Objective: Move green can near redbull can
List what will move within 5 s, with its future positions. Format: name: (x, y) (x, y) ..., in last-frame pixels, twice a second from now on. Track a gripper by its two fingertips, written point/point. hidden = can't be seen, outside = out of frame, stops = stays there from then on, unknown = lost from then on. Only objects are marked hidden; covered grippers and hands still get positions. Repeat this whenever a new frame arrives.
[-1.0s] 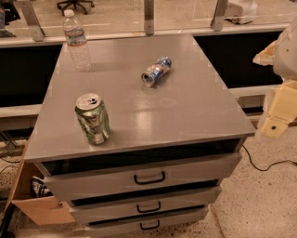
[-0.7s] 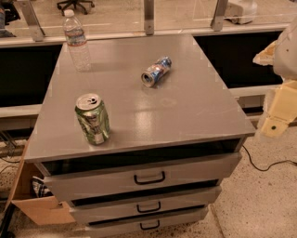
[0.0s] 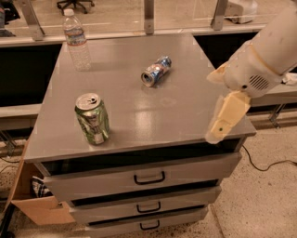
green soda can: (93, 119) (93, 119) (93, 119) (93, 119) (89, 122) (84, 125) (94, 115) (112, 97) (117, 92) (133, 83) (160, 70)
robot gripper with yellow fingers: (210, 140)/(208, 78) (171, 137)/(171, 83) (141, 141)/(144, 88) (115, 148)/(122, 93) (93, 148)/(103, 99) (72, 144)/(86, 106) (79, 129)/(93, 96) (98, 107)/(112, 79) (104, 99)/(118, 73) (120, 91)/(135, 66) (145, 77)/(162, 53)

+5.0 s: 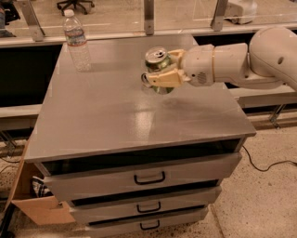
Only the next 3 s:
green soda can: (160, 70) (171, 64) (175, 62) stops
robot gripper with yellow fingers: (145, 77)/(162, 53) (158, 70)/(174, 49) (164, 67)/(179, 48) (166, 64)/(181, 48) (165, 62)/(180, 48) (163, 66)/(184, 47) (167, 73)/(192, 43)

